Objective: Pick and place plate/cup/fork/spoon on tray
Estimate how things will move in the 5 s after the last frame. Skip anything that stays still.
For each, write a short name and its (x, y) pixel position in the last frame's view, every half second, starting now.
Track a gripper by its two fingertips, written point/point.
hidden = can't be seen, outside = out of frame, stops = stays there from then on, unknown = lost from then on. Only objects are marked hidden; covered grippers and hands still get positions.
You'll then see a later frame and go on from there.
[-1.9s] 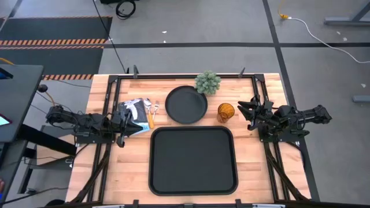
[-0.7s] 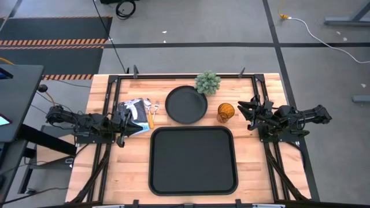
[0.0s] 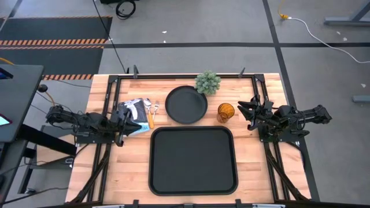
amber plastic cup: (225, 113) (225, 113) (225, 113) (225, 113) (225, 113) (225, 113) (225, 113) (225, 113) (225, 113) (221, 111) (212, 109)
robot's left gripper: (141, 126)/(141, 127) (136, 120)/(135, 121) (138, 106)/(138, 106) (152, 103)/(152, 104) (173, 104)/(174, 107) (194, 109)/(196, 113) (202, 111)/(203, 118) (202, 111)/(203, 118) (197, 106)/(198, 114) (194, 106)/(194, 114) (194, 107)/(194, 114)
robot's right gripper: (238, 105)/(238, 101) (238, 105)/(239, 101) (239, 105)/(238, 102) (238, 108)/(237, 105) (234, 109)/(234, 106) (237, 111)/(237, 108) (233, 114)/(235, 111) (241, 117)/(244, 114) (235, 118)/(238, 114) (226, 118)/(228, 113) (216, 119)/(218, 114)

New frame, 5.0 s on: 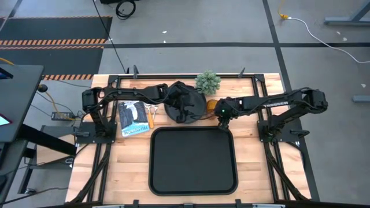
amber plastic cup: (212, 109) (210, 109) (210, 109) (210, 109) (210, 109) (210, 109) (209, 108) (206, 107) (200, 110) hidden hidden
robot's left gripper: (194, 107)/(194, 114) (197, 107)/(197, 114) (203, 109)/(202, 115) (208, 107)/(207, 113) (208, 111)/(206, 117) (206, 111)/(204, 116) (205, 112)/(204, 115) (206, 112)/(206, 112) (194, 122)/(194, 122) (177, 142)/(176, 142) (167, 150)/(167, 150)
robot's right gripper: (217, 119)/(219, 114) (222, 118)/(224, 113) (227, 112)/(228, 108) (233, 106)/(234, 102) stops

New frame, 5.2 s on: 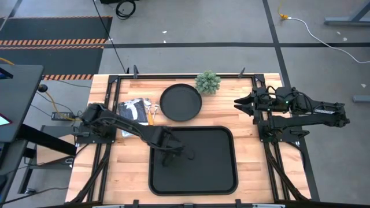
amber plastic cup: hidden (169, 142) (183, 148) (200, 145) (209, 141) (214, 139) hidden hidden hidden (213, 137) (214, 137)
robot's left gripper: (165, 148)/(165, 148) (168, 144)/(168, 144) (181, 149)/(181, 150) (199, 146)/(199, 146) (208, 143)/(208, 143) (212, 140)/(212, 141) (207, 144)/(207, 144) (209, 143)/(206, 146) (211, 139)/(207, 144) (202, 133)/(199, 139) (198, 137)/(198, 142)
robot's right gripper: (233, 106)/(233, 101) (232, 106)/(232, 101) (224, 109)/(225, 105) (224, 108)/(224, 104) (225, 108)/(226, 103) (231, 105)/(231, 100) stops

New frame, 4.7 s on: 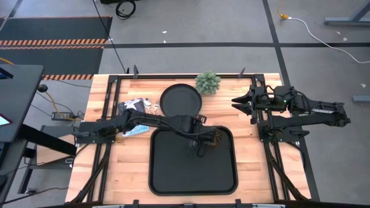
amber plastic cup: (213, 137) (214, 137) (214, 138) (214, 138) (213, 138) (214, 138) (217, 137) (221, 137) stops
robot's left gripper: (199, 132)/(198, 138) (198, 139)/(198, 144) (199, 139)/(199, 143) (192, 139)/(191, 143) (198, 140)/(198, 144) (203, 142)/(203, 146) (206, 141)/(207, 144) (211, 141)/(211, 144) (208, 138)/(209, 141) (193, 132)/(193, 133) (182, 122)/(182, 123)
robot's right gripper: (231, 105)/(231, 100) (231, 105)/(231, 100) (231, 106)/(231, 101) (231, 105)/(231, 101) (231, 105)/(231, 101) (231, 105)/(231, 100) (231, 104)/(231, 100) (231, 104)/(231, 100) (231, 104)/(231, 100) (231, 104)/(231, 100) (218, 106)/(218, 101)

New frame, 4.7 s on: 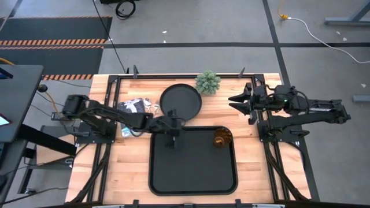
robot's left gripper: (188, 129)/(188, 129) (177, 121)/(177, 121) (168, 119)/(168, 120) (164, 118)/(164, 119) (161, 116)/(161, 116) (157, 112)/(157, 113) (154, 110)/(154, 111) (152, 107)/(153, 109) (151, 104)/(152, 105) (152, 104)/(154, 106) (153, 106)/(154, 108)
robot's right gripper: (228, 104)/(228, 99) (211, 105)/(211, 100) (199, 108)/(199, 104) (189, 112)/(190, 107) (184, 116)/(186, 111) (182, 121)/(183, 116) (183, 120)/(184, 115) (181, 123)/(181, 119) (189, 110)/(191, 105) (191, 117)/(192, 113) (190, 122)/(189, 118)

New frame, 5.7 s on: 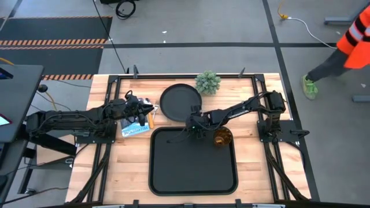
round black plate: (181, 102) (184, 101) (179, 103) (178, 121) (177, 140) (176, 153) (181, 161) (187, 163) (193, 165) stops
robot's left gripper: (153, 106)/(154, 108) (153, 106)/(154, 108) (153, 106)/(154, 108) (154, 103)/(155, 105) (155, 102)/(156, 104) (155, 102)/(156, 104) (155, 102)/(156, 104) (155, 102)/(156, 104) (155, 102)/(156, 104) (155, 102)/(156, 104) (155, 125)/(155, 127)
robot's right gripper: (192, 122)/(191, 117) (192, 119)/(191, 117) (187, 123)/(186, 123) (182, 133)/(182, 133) (186, 158)/(186, 157) (195, 172)/(194, 172) (199, 178)/(199, 177) (207, 179)/(207, 179) (212, 181)/(211, 181) (216, 184)/(214, 181) (210, 184)/(207, 180)

